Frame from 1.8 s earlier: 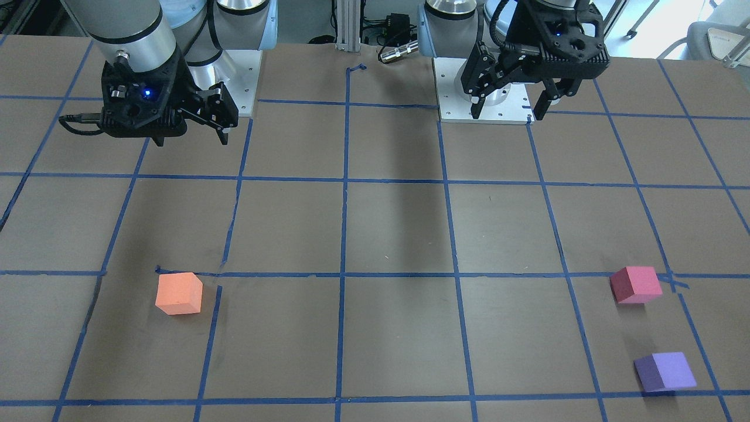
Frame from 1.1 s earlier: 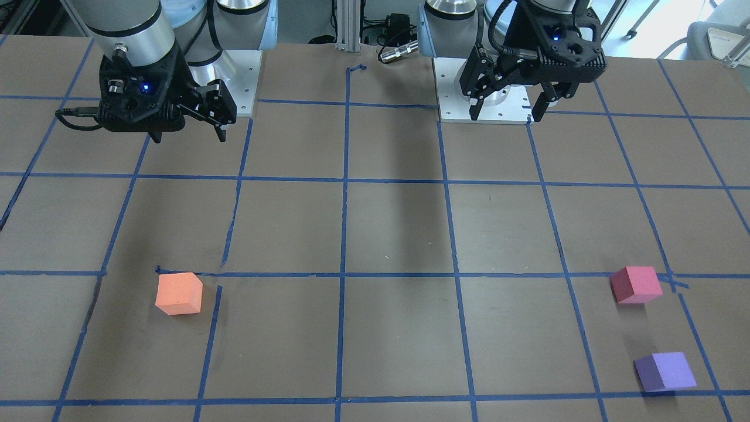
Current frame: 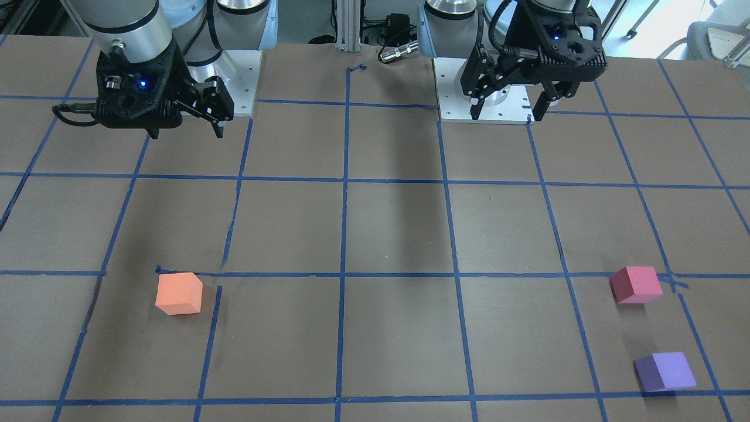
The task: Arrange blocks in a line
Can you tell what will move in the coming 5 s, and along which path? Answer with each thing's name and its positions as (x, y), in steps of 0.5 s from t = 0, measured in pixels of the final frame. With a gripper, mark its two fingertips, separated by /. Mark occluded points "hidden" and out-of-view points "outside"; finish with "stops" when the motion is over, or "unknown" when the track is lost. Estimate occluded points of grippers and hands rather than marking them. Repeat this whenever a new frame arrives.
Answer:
orange block: (179, 293) (179, 293) (179, 293) (179, 293) (179, 293) (179, 293) (179, 293) (181, 293) (200, 293) (219, 293) (240, 293)
robot's right gripper: (219, 134)/(159, 135) (196, 143)/(136, 141) (169, 168)/(110, 165) (171, 219)/(114, 220) (184, 267)/(131, 271) (192, 280)/(142, 286) (195, 291)/(147, 298) (197, 299)/(149, 306) (194, 301)/(161, 306) (189, 302)/(159, 305) (253, 299)/(223, 299)

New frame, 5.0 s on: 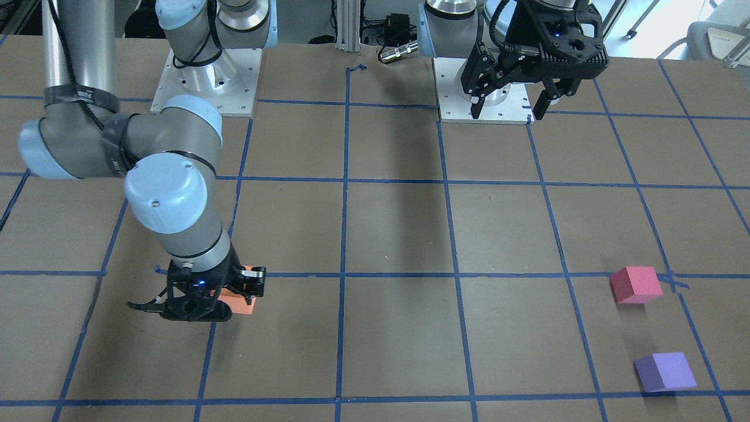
orange block: (237, 293) (300, 298) (345, 302) (354, 304) (362, 306) stops
robot's left gripper: (534, 117)/(477, 116) (534, 117)/(477, 117) (534, 118)/(477, 117) (534, 118)/(477, 117) (534, 118)/(477, 117) (531, 123)/(474, 122) (525, 136)/(469, 133) (515, 200)/(460, 197) (486, 270)/(433, 266) (433, 313)/(383, 310) (397, 320)/(350, 319)
robot's right gripper: (248, 300)/(218, 299) (334, 303)/(306, 303) (364, 312)/(337, 315) (376, 313)/(350, 317) (385, 310)/(343, 316) (369, 283)/(320, 286) (305, 224)/(250, 228) (242, 171)/(184, 174) (231, 168)/(173, 169) (226, 166)/(167, 166) (219, 171)/(159, 171)

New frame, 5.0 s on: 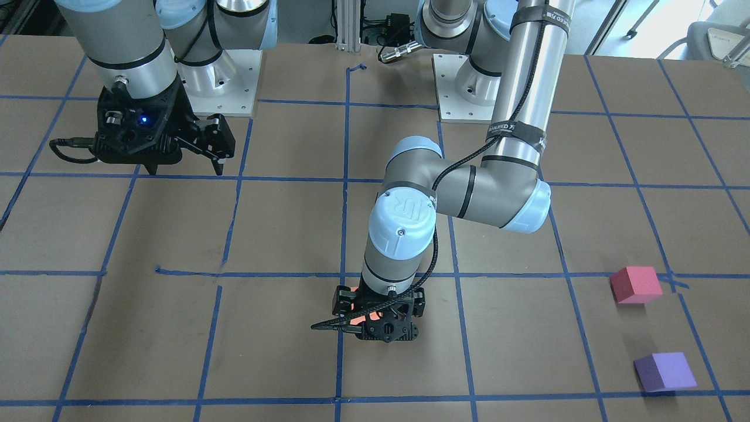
orange block: (363, 306) (363, 306) (364, 306) (365, 305) (377, 306) (467, 314) (556, 322) (641, 330) (677, 334) (672, 332) (667, 330)
robot's left gripper: (398, 319)/(351, 319) (388, 321)/(342, 320) (389, 310)/(345, 309) (383, 307)/(350, 307) (377, 308)/(352, 306) (435, 323)/(409, 320) (564, 320)/(539, 323) (663, 329)/(639, 333) (689, 335)/(666, 337) (682, 333)/(658, 333) (680, 332)/(656, 332)
robot's right gripper: (219, 171)/(159, 171) (219, 168)/(158, 169) (217, 161)/(156, 162) stops

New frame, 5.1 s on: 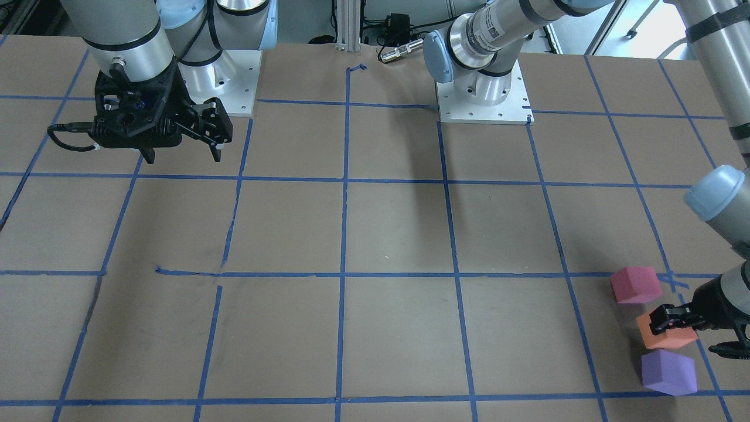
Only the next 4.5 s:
orange block: (666, 329) (653, 328) (648, 327) stops
robot's left gripper: (678, 331)/(654, 331) (660, 330)/(638, 330) (659, 330)/(637, 330) (659, 330)/(637, 330) (674, 326)/(633, 326) (689, 300)/(644, 300) (712, 233)/(661, 233) (707, 210)/(655, 210) (633, 211)/(582, 218) (540, 187)/(487, 196)
robot's right gripper: (216, 158)/(155, 159) (216, 158)/(155, 160) (216, 158)/(156, 160) (217, 158)/(156, 160) (217, 158)/(156, 160) (217, 158)/(156, 160) (217, 158)/(156, 160) (217, 155)/(156, 158) (210, 140)/(150, 144) (210, 134)/(149, 137)

